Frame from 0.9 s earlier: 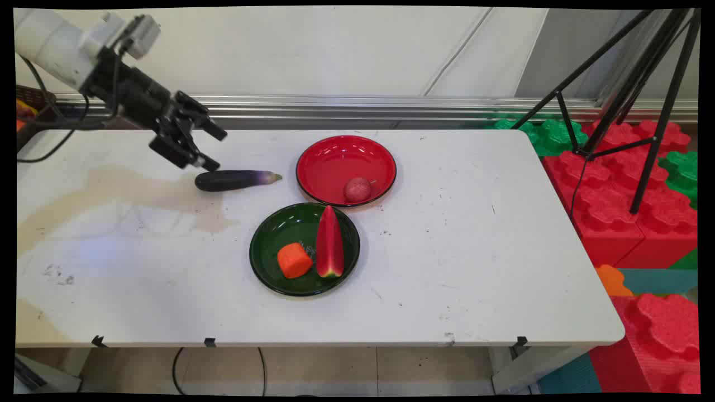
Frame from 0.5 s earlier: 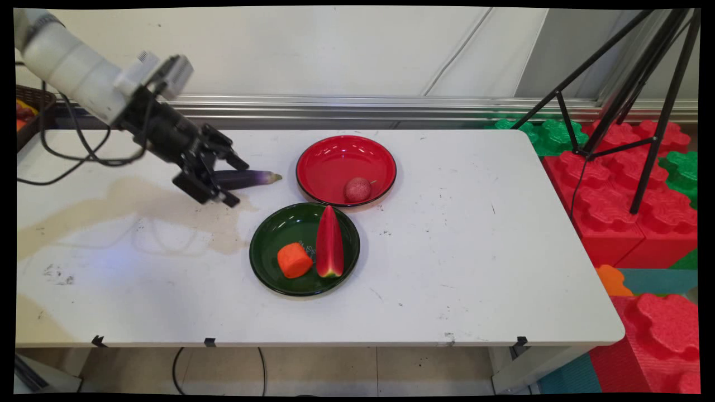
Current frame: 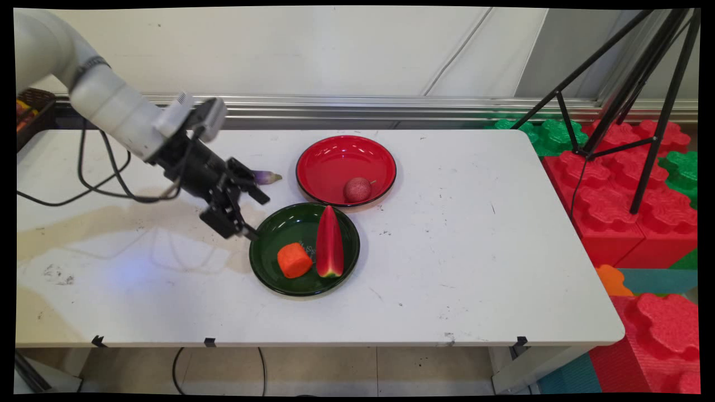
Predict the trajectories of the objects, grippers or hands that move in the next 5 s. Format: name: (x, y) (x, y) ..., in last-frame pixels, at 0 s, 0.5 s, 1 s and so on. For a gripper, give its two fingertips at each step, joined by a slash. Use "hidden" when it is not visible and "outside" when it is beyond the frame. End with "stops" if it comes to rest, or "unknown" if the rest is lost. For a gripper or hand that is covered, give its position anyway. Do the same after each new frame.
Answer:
orange toy fruit: (294, 260) (294, 260) (294, 260) (294, 260) (293, 260) (288, 258) (280, 249) (267, 232) (252, 214) (222, 198) (218, 199)
black two-finger gripper: (257, 236)/(268, 201) (276, 262)/(281, 226) (286, 274)/(291, 237) (291, 276)/(296, 240) (297, 273)/(300, 241) (299, 268)/(300, 244) (291, 259)/(293, 234) (278, 241)/(281, 218) (263, 223)/(268, 201) (232, 208)/(236, 184) (228, 210)/(231, 186)

